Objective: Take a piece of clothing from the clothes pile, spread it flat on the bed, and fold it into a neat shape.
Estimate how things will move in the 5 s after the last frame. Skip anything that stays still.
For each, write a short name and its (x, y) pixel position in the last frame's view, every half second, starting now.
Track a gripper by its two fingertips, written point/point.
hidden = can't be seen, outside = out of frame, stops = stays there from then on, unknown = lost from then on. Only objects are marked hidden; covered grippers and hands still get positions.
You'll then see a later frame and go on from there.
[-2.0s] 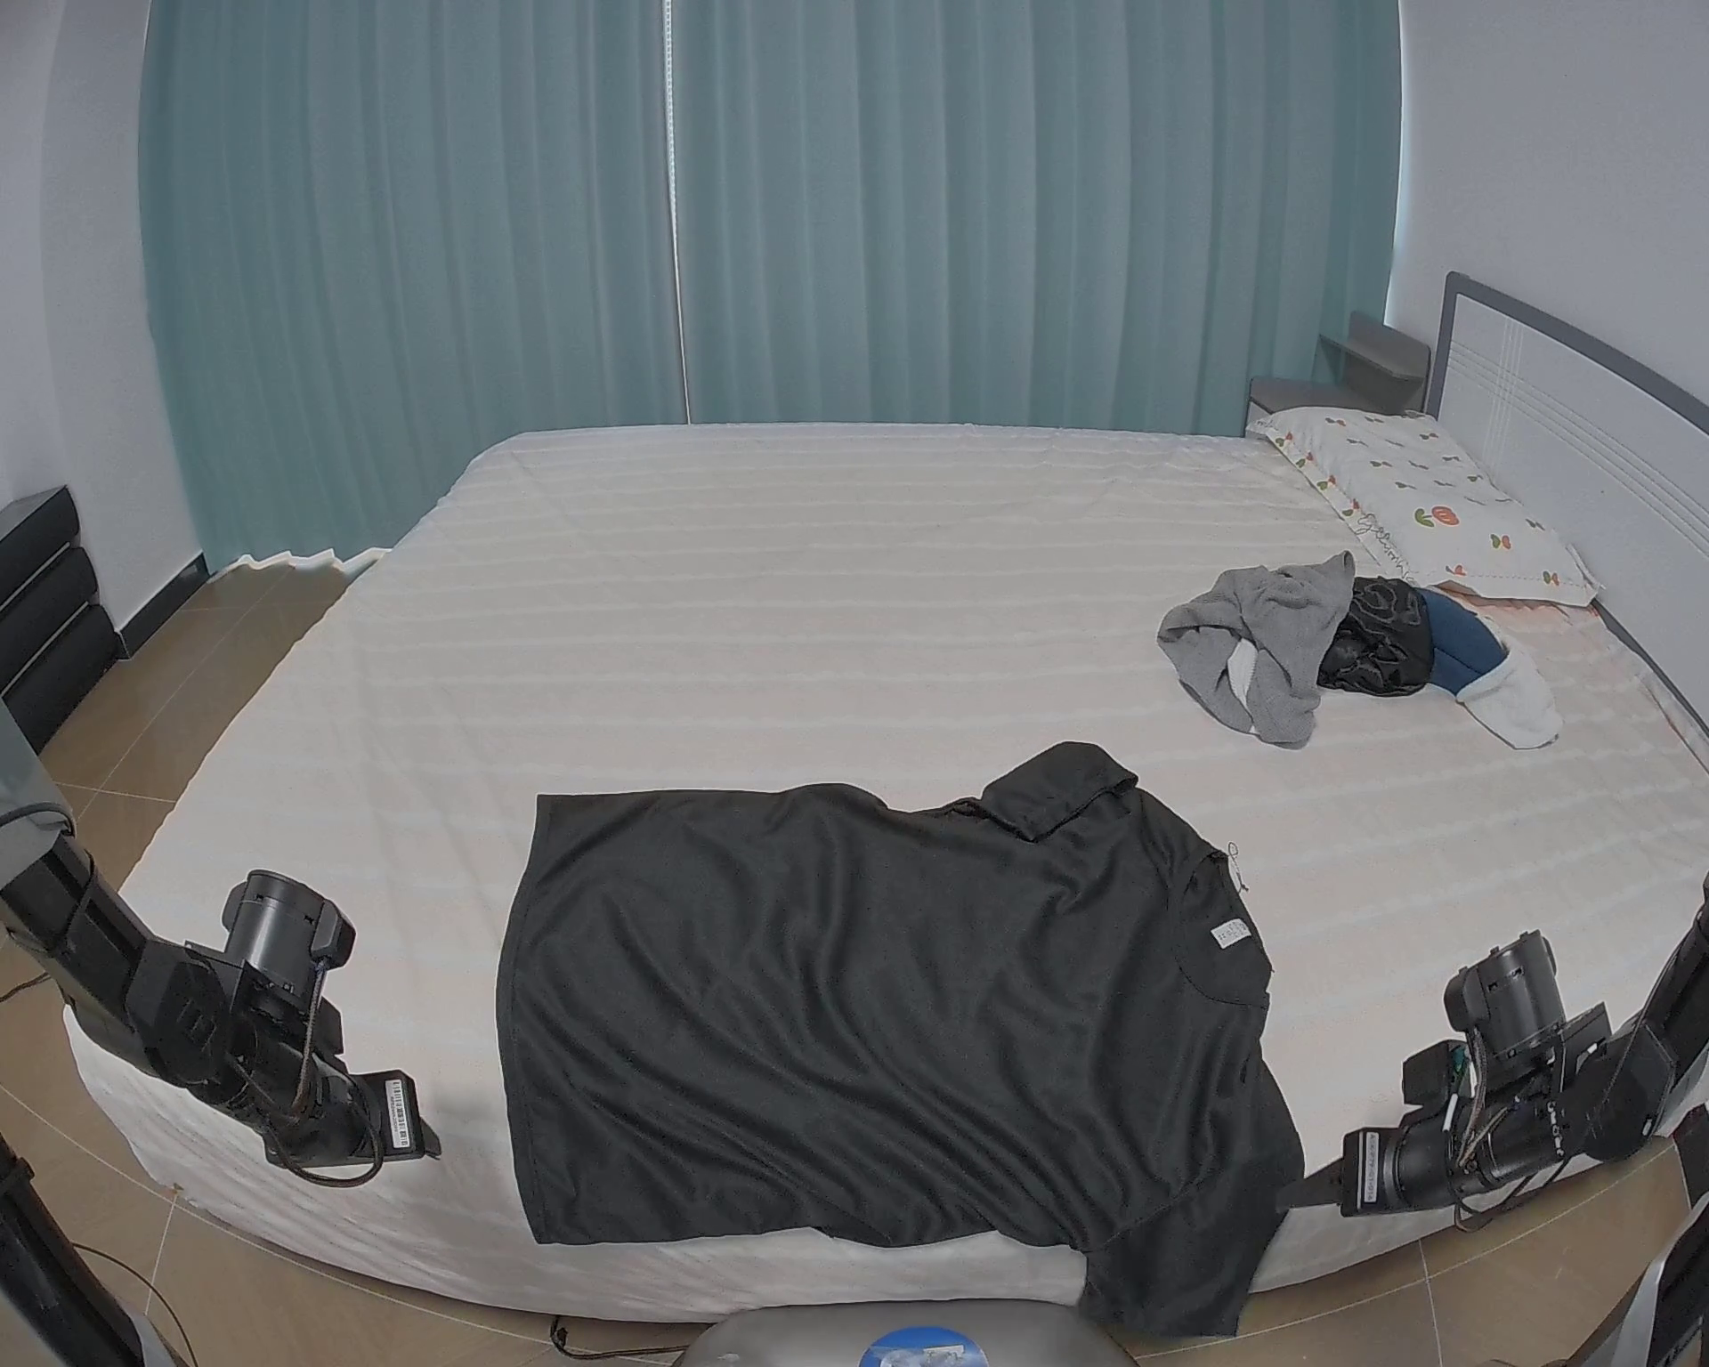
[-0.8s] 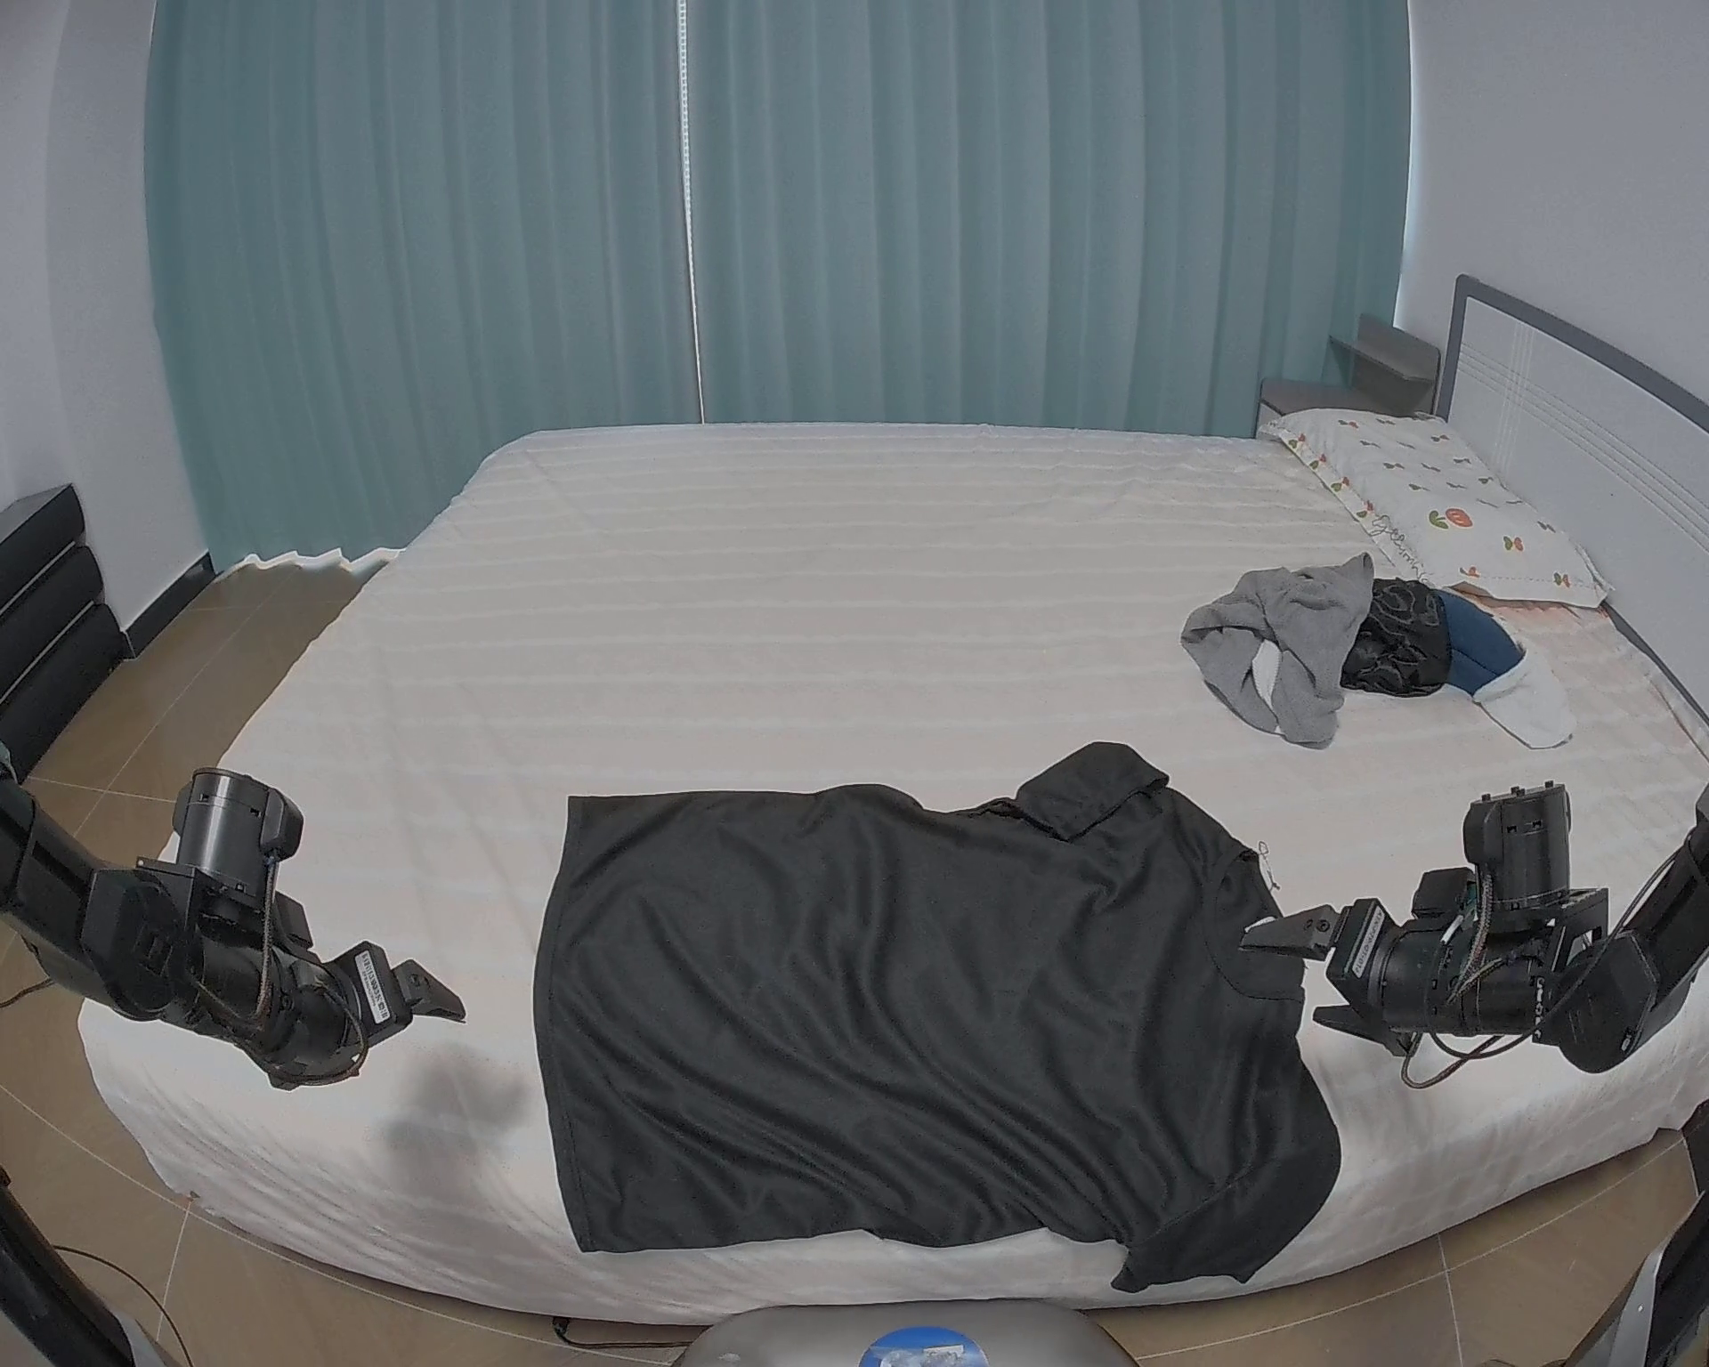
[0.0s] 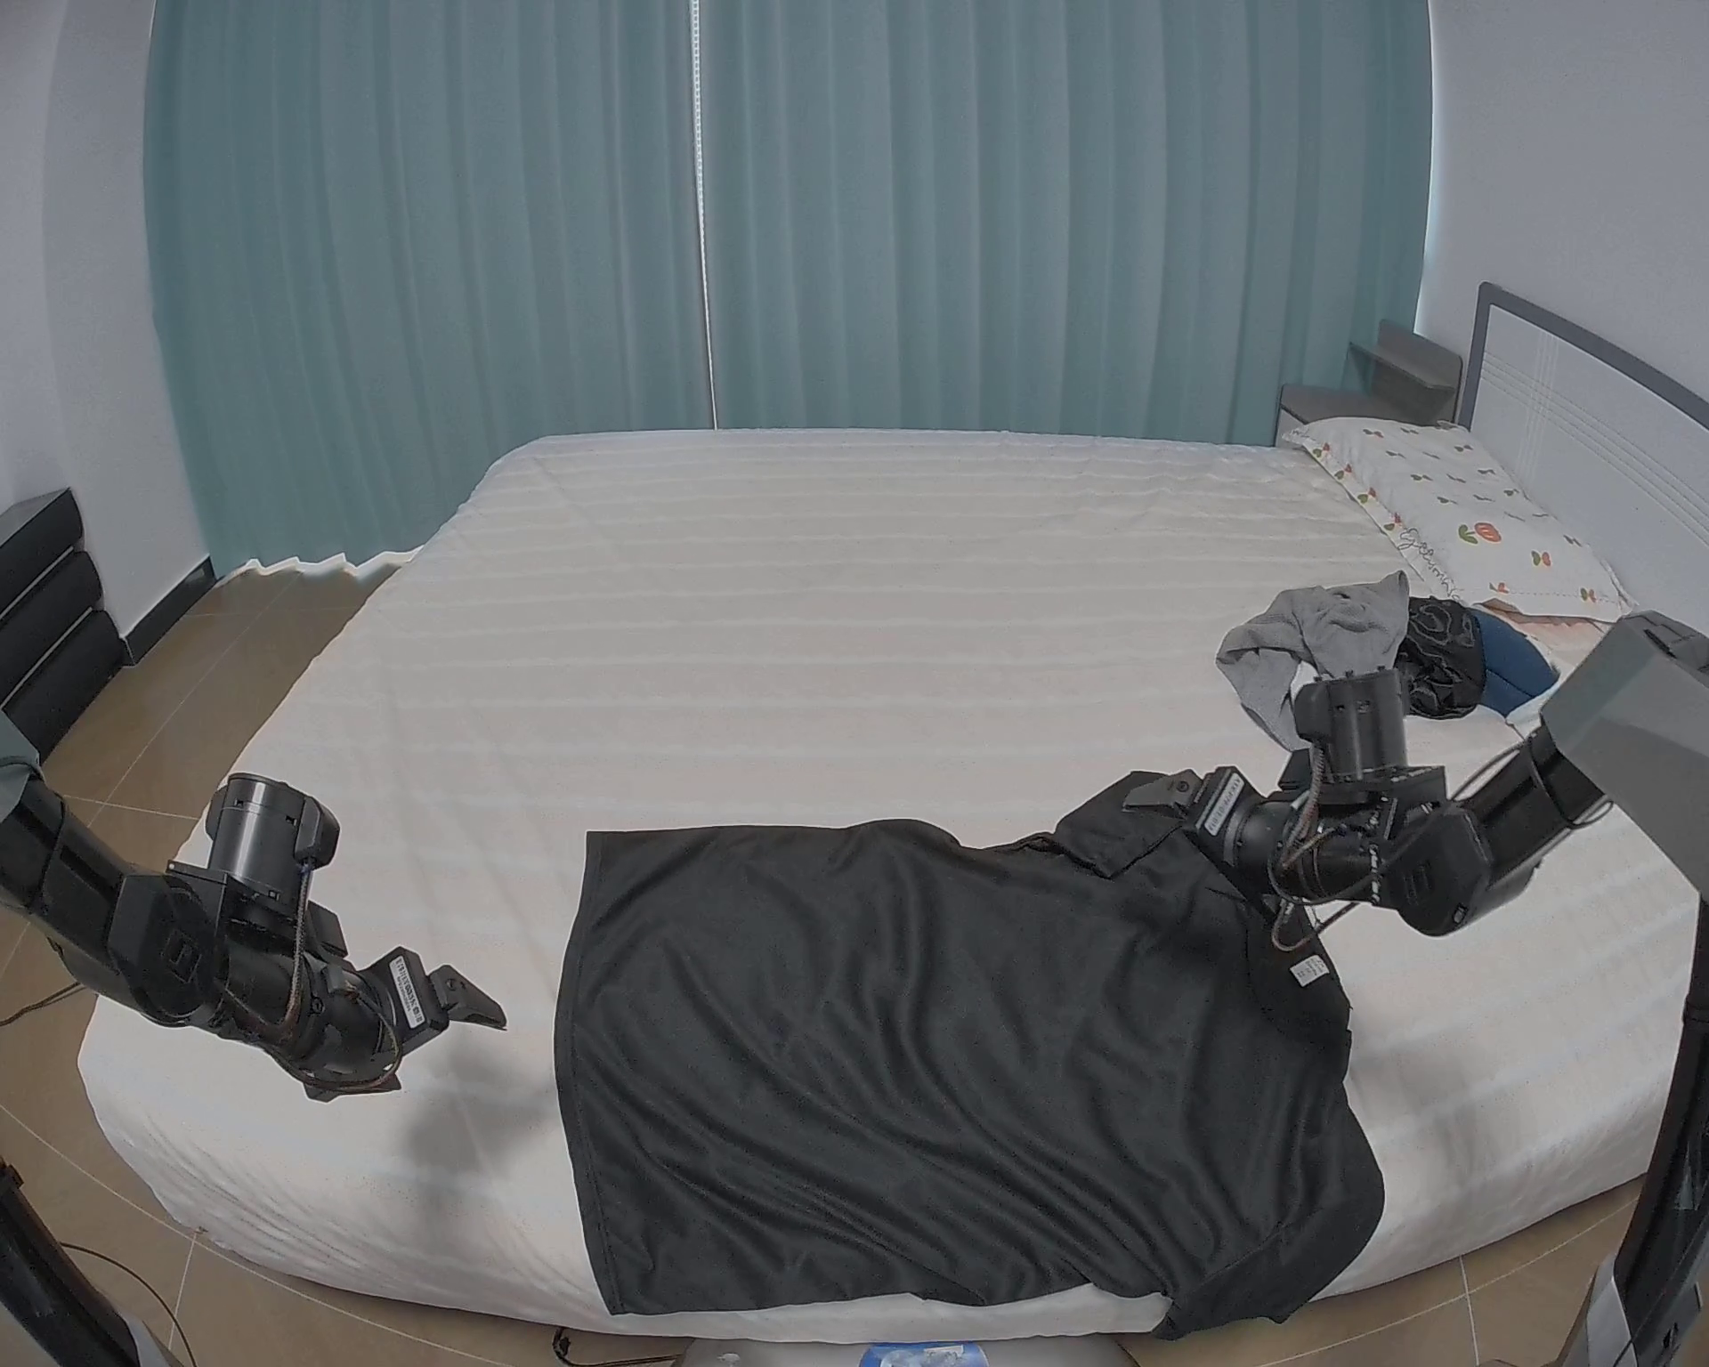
black T-shirt: (975, 1071) (975, 1076) (976, 1068) (977, 1062) (977, 1060) (977, 1060) (977, 1060) (977, 1058) (974, 1048) (958, 1032) (948, 1028)
robot's left gripper: (404, 1083)/(505, 1023) (439, 1092)/(537, 1026) (439, 1093)/(537, 1026) (438, 1072)/(531, 1000) (450, 991)/(539, 914) (506, 888)/(587, 816) (571, 867)/(649, 802) (611, 844)/(618, 838) (582, 775)/(587, 770) (550, 711)/(555, 706) (545, 719)/(550, 714)
robot's right gripper: (1128, 784)/(1204, 861) (1066, 817)/(1144, 885) (1050, 732)/(1116, 805) (1099, 634)/(1161, 692) (1133, 683)/(1198, 739) (1160, 718)/(1224, 776) (1167, 728)/(1230, 787) (1172, 738)/(1236, 792) (1176, 751)/(1240, 802) (1147, 751)/(1209, 800) (1155, 769)/(1168, 779)

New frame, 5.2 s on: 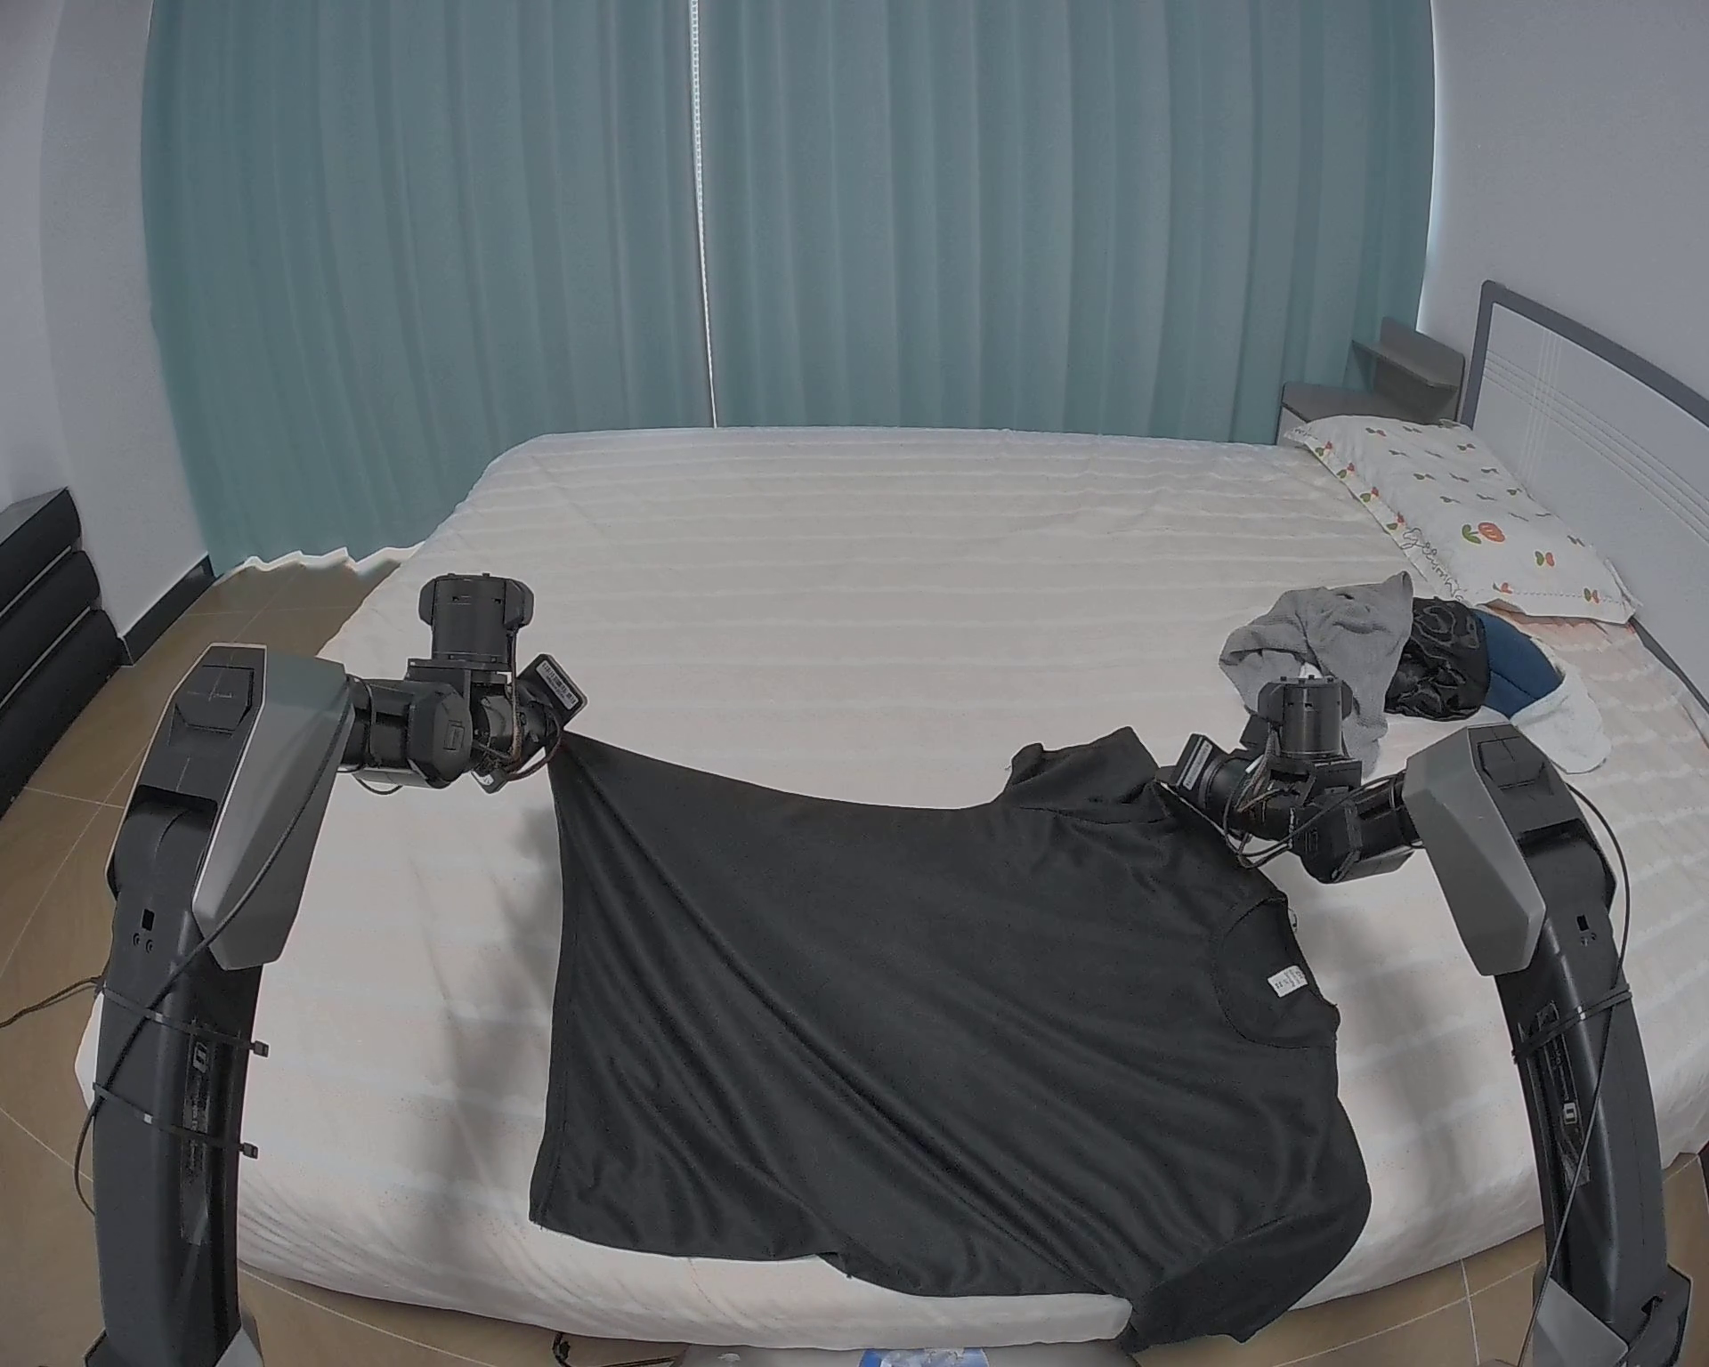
black T-shirt: (948, 1031) (948, 1032) (948, 1033) (948, 1033) (960, 1001) (967, 987) (962, 1006) stops
robot's left gripper: (546, 727)/(551, 722) (552, 737)/(557, 732) (554, 749)/(559, 744) (555, 749)/(560, 744) (565, 737)/(571, 732) (582, 733)/(587, 728) (586, 778)/(613, 753) (556, 807)/(629, 739) (531, 826)/(611, 746) (491, 969)/(582, 880) (464, 1007)/(555, 915)
robot's right gripper: (1173, 757)/(1176, 760) (1181, 721)/(1209, 744) (1126, 752)/(1187, 797) (1175, 754)/(1178, 757) (1225, 647)/(1229, 650) (1247, 612)/(1250, 614) (1217, 693)/(1222, 697) (1208, 673)/(1269, 723) (1250, 724)/(1316, 784) (1288, 852)/(1363, 917) (1287, 896)/(1371, 949)

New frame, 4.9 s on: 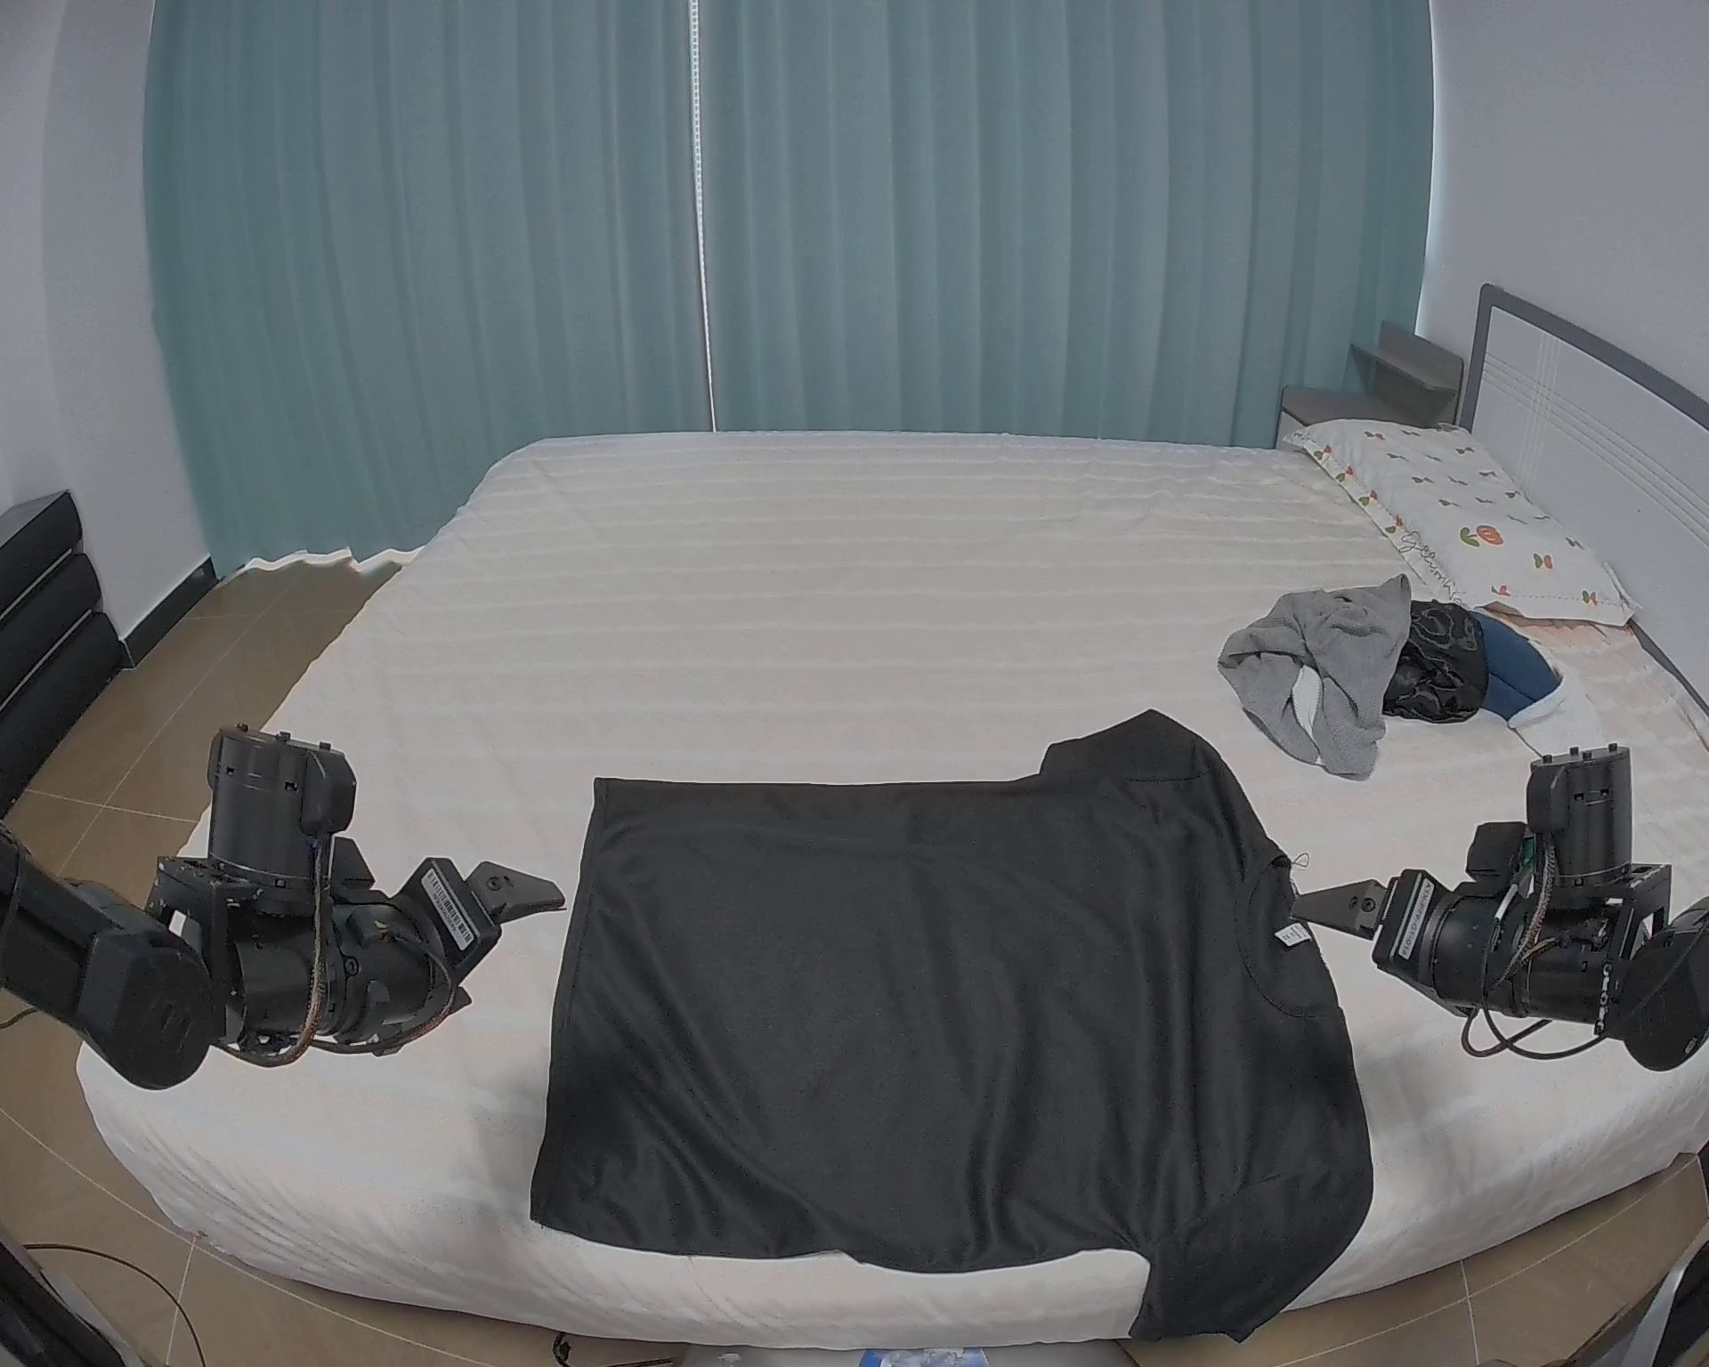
black T-shirt: (961, 1012) (959, 983) (957, 962) (945, 948) (890, 948) (866, 948) stops
robot's left gripper: (465, 1000)/(556, 907) (469, 1057)/(563, 973) (501, 1099)/(592, 1022) (522, 1109)/(607, 1025) (522, 1122)/(610, 1041) (484, 1136)/(569, 1057) (458, 1130)/(540, 1054) (466, 1099)/(473, 1093) (436, 1116)/(442, 1113) (431, 1117)/(436, 1114) (427, 1134)/(433, 1132)
robot's right gripper: (1298, 894)/(1381, 948) (1242, 953)/(1330, 998) (1247, 1018)/(1329, 1063) (1250, 1021)/(1332, 1066) (1257, 1023)/(1337, 1068) (1251, 1035)/(1332, 1079) (1245, 1039)/(1326, 1082) (1238, 1041)/(1319, 1084) (1206, 1044)/(1288, 1082) (1181, 1072)/(1256, 1104) (1242, 1107)/(1248, 1109)

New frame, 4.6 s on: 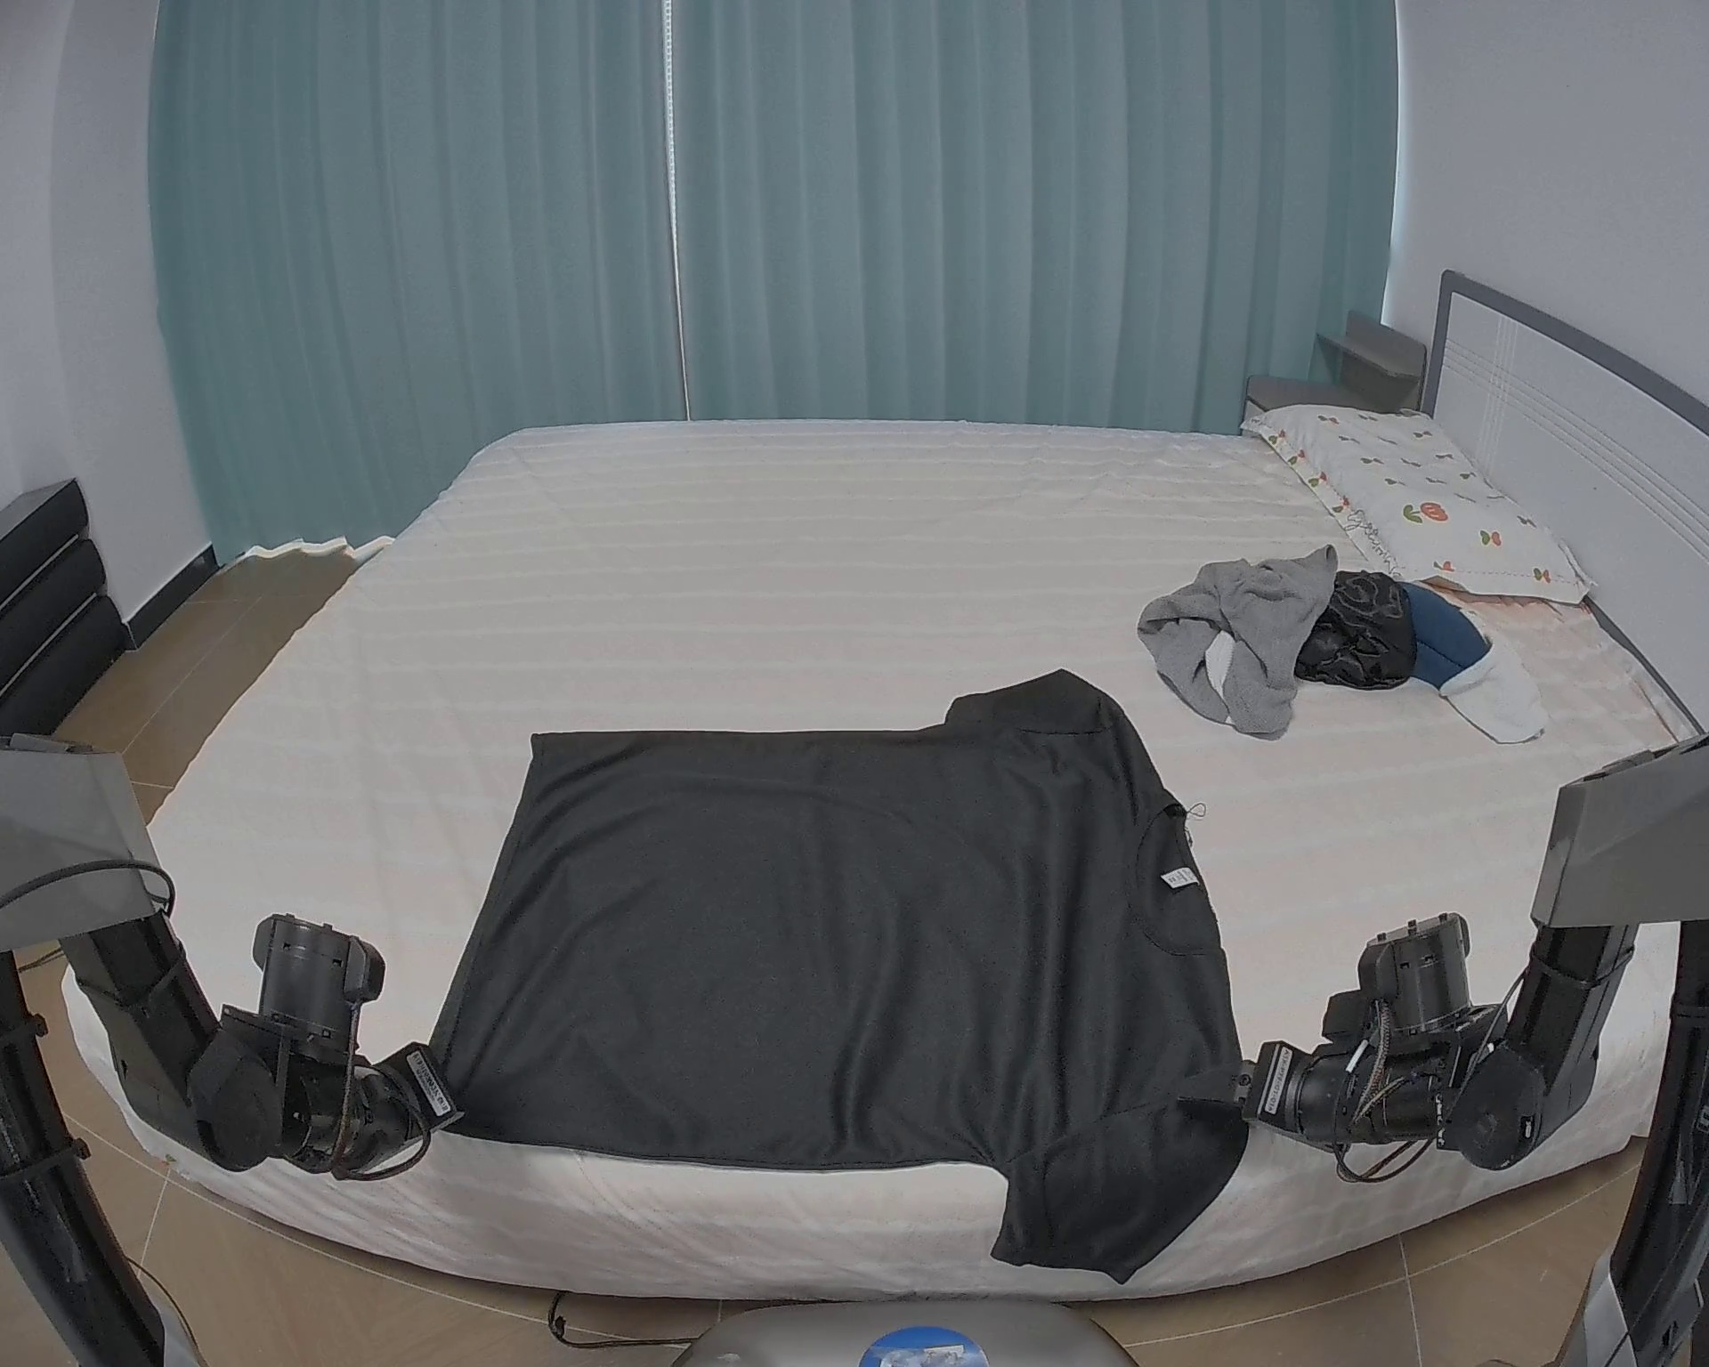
black T-shirt: (857, 948) (863, 958) (869, 967) (871, 973) (869, 975) (871, 982) (894, 999) (904, 1011) stops
robot's left gripper: (431, 1117)/(436, 1114) (426, 1140)/(432, 1137) (424, 1167)/(430, 1165) (385, 1172)/(487, 1129) (384, 1116)/(472, 1047) (382, 1101)/(466, 1028) (382, 1096)/(465, 1022) (397, 1108)/(481, 1035) stops
robot's right gripper: (1193, 1080)/(1243, 1101) (1255, 1108)/(1260, 1110) (1286, 1123)/(1292, 1124) (1251, 1084)/(1317, 1109) (1275, 997)/(1343, 1052) (1278, 972)/(1342, 1035) (1286, 938)/(1344, 1010) (1293, 881)/(1352, 958) (1280, 899)/(1285, 905) (1261, 879)/(1285, 904) (1226, 864)/(1281, 903)

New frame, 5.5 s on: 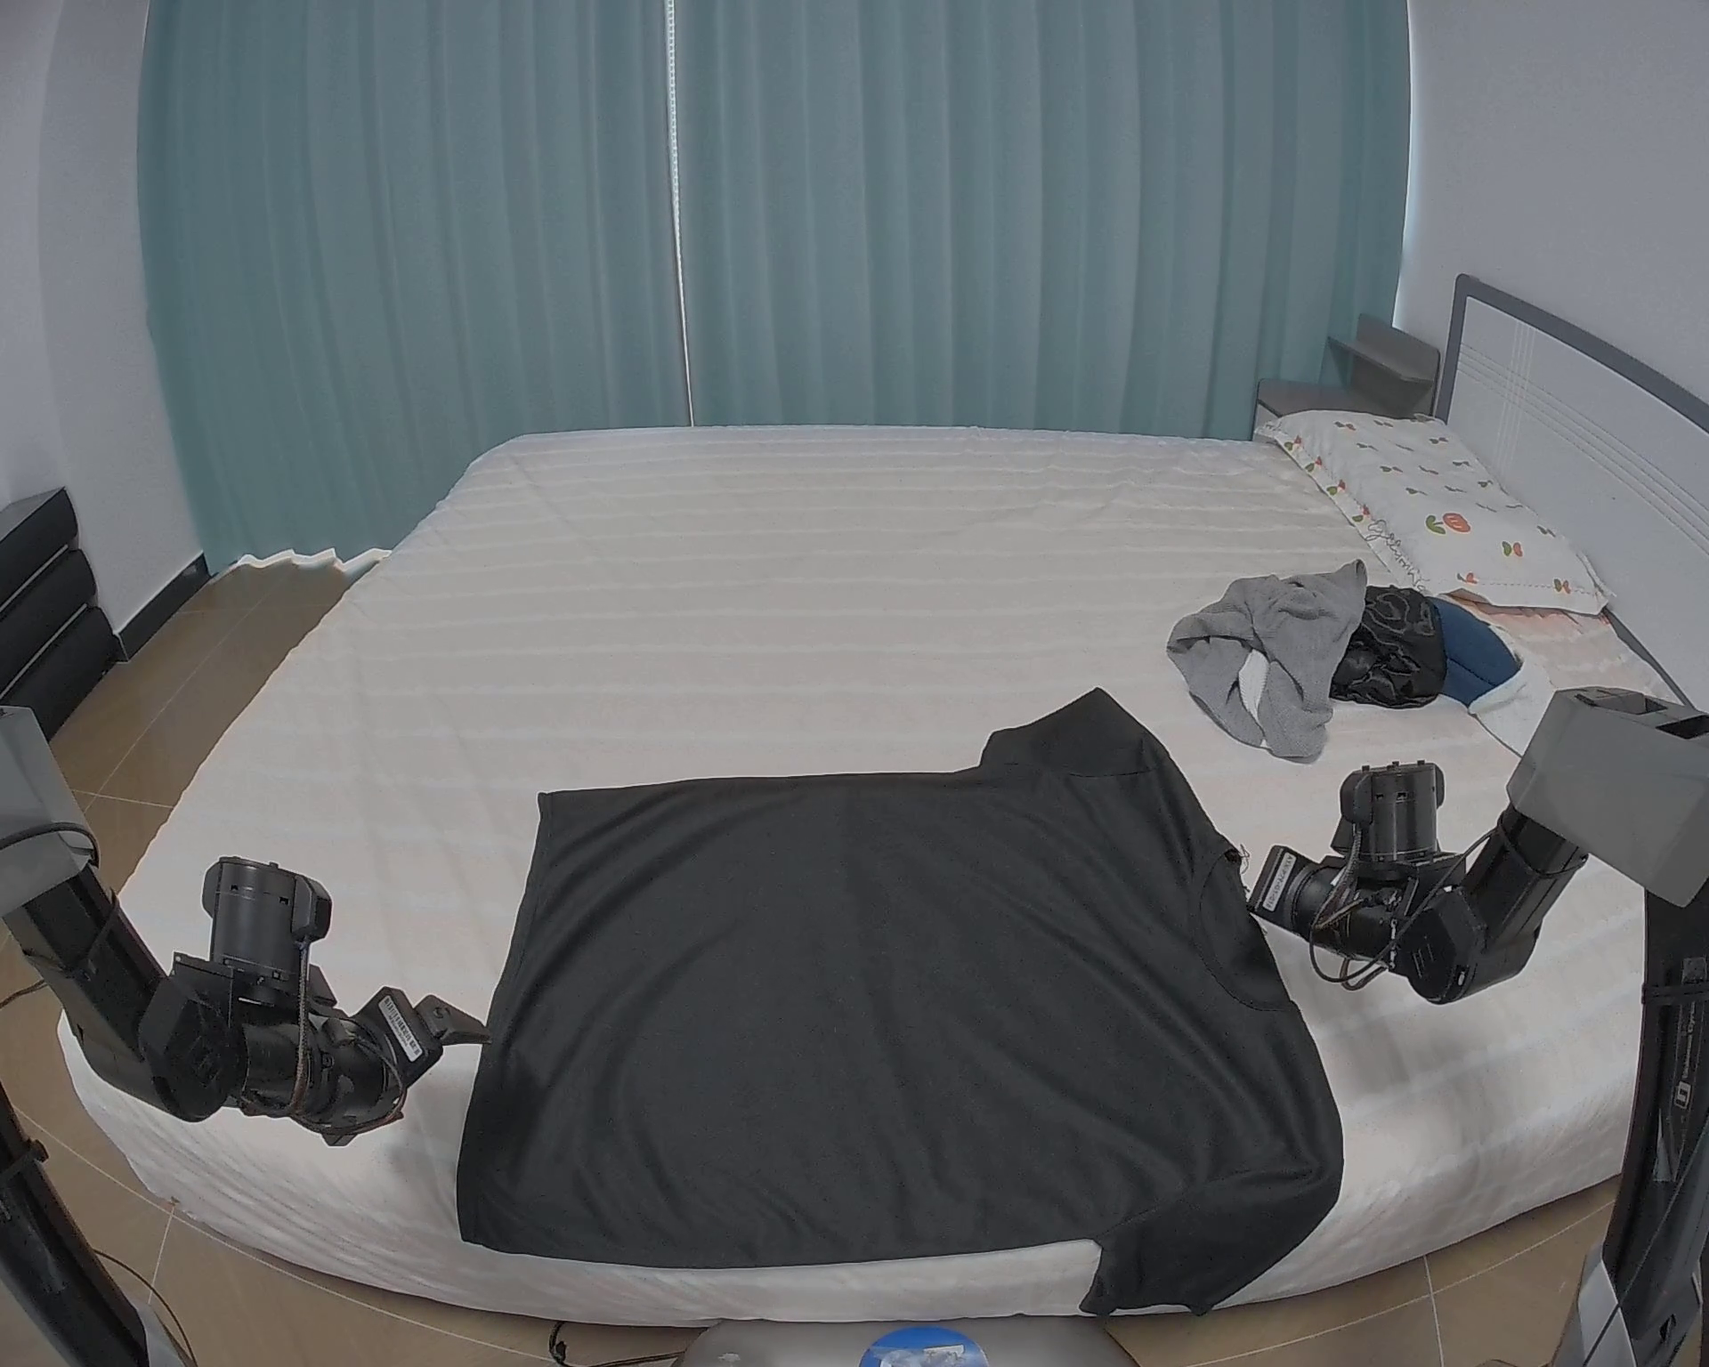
black T-shirt: (905, 1015) (905, 1015) (905, 1015) (907, 1013) (908, 1013) (908, 1015) (908, 1021) (908, 1037) stops
robot's left gripper: (399, 1110)/(482, 1037) (400, 1112)/(483, 1038) (402, 1114)/(485, 1041) (401, 1115)/(485, 1042) (401, 1117)/(485, 1044) (403, 1120)/(487, 1047) (405, 1113)/(488, 1039) (413, 1085)/(486, 1000) (426, 969)/(497, 880) (484, 826)/(551, 744) (521, 824)/(585, 754)
robot's right gripper: (1263, 878)/(1268, 880) (1212, 871)/(1301, 902) (1242, 907)/(1258, 911) (1263, 884)/(1268, 885) (1256, 870)/(1262, 870) (1174, 897)/(1279, 886) (1214, 842)/(1313, 869) (1243, 796)/(1311, 879) (1242, 794)/(1308, 877) (1239, 799)/(1305, 881) (1237, 809)/(1305, 890)

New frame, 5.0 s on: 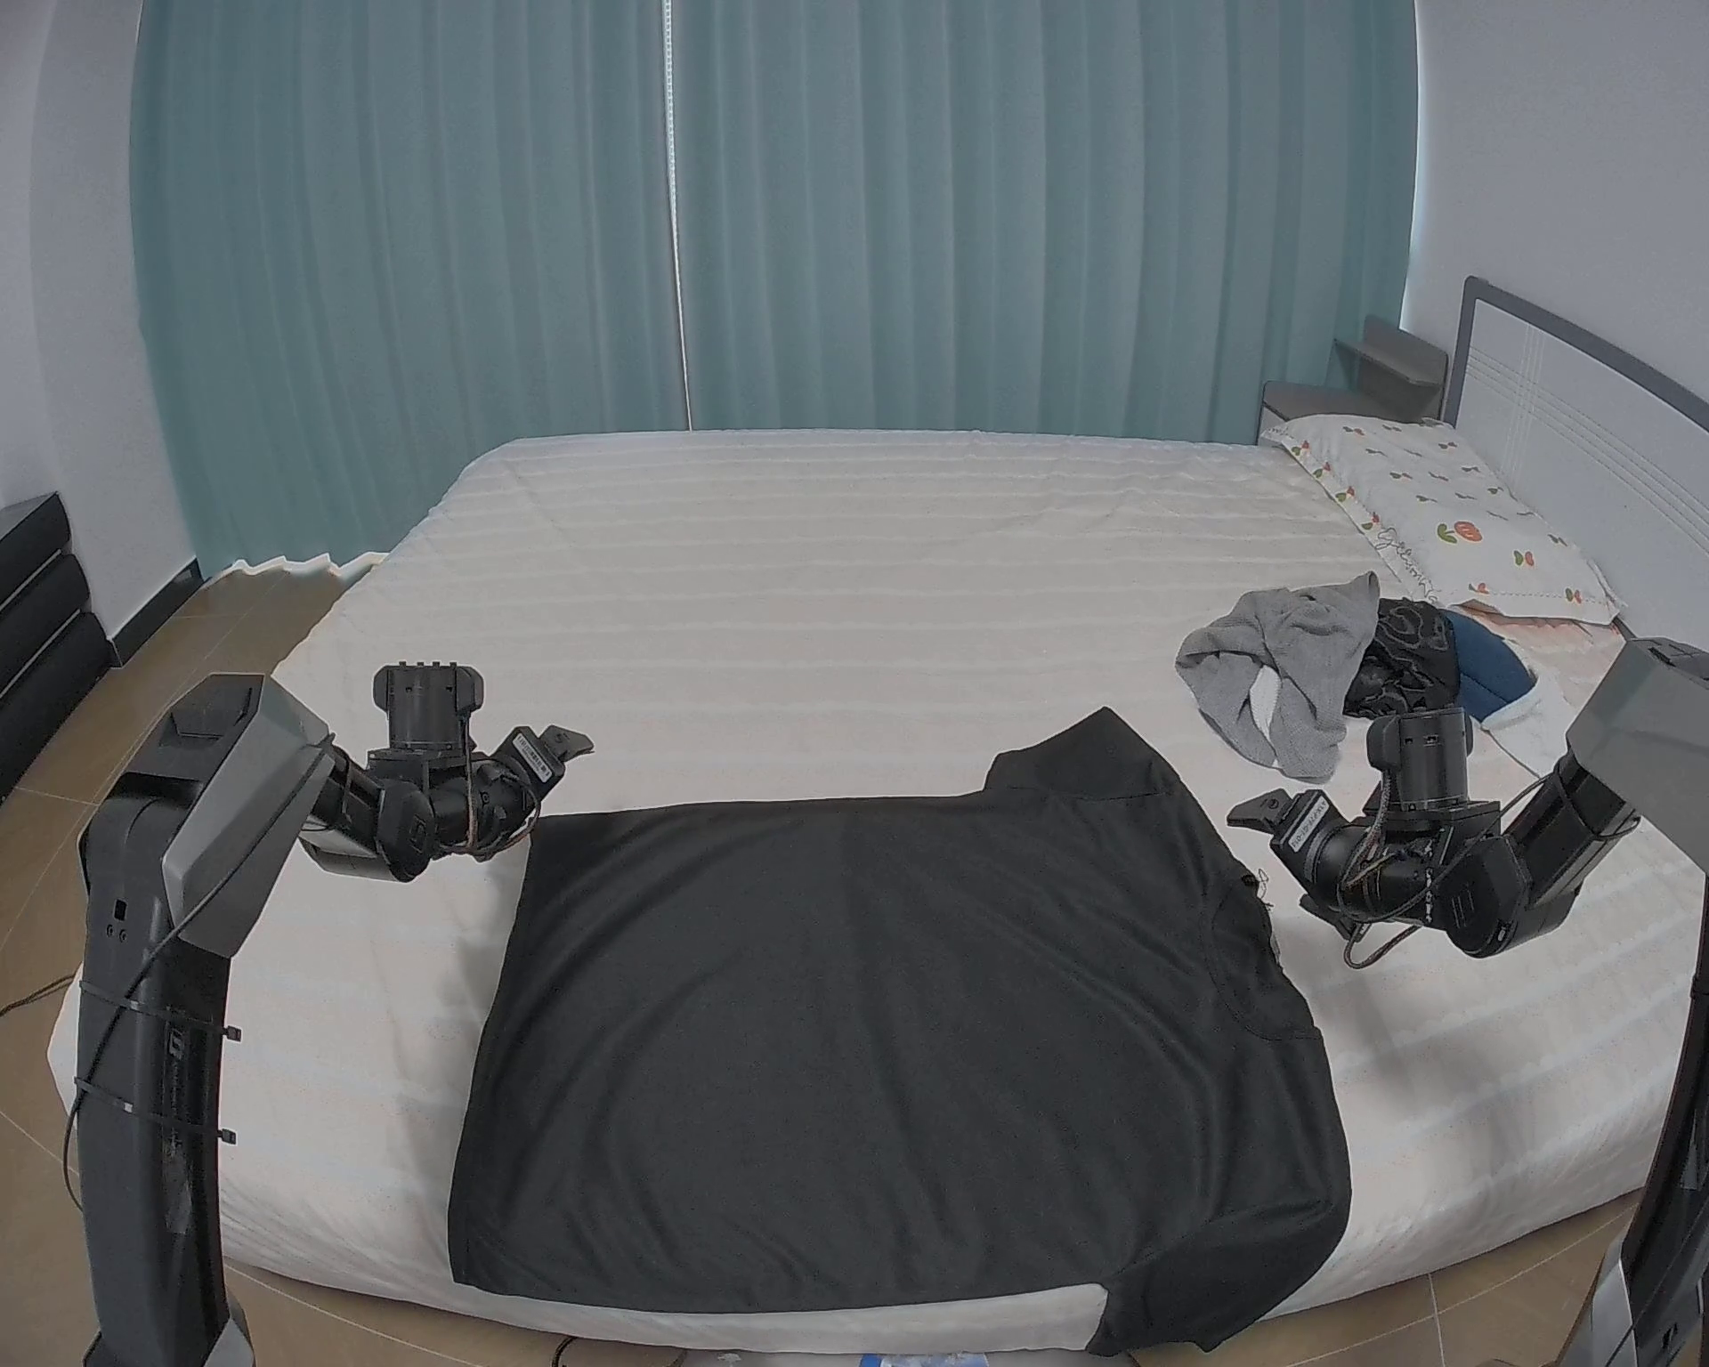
robot's left gripper: (521, 824)/(585, 754) (540, 829)/(579, 788) (532, 798)/(536, 794) (522, 796)/(526, 791) (522, 800)/(526, 797) (522, 808)/(526, 804) (524, 809)/(527, 806) (526, 803)/(529, 799) (528, 786)/(531, 782) (517, 813)/(562, 764) (494, 827)/(549, 749)
robot's right gripper: (1237, 809)/(1305, 890) (1222, 817)/(1292, 897) (1224, 815)/(1293, 895) (1220, 809)/(1288, 889) (1188, 759)/(1259, 825) (1150, 756)/(1221, 807) (1165, 784)/(1183, 797) (1198, 737)/(1202, 740) (1206, 720)/(1210, 723) (1173, 734)/(1224, 768) (1212, 726)/(1280, 780)

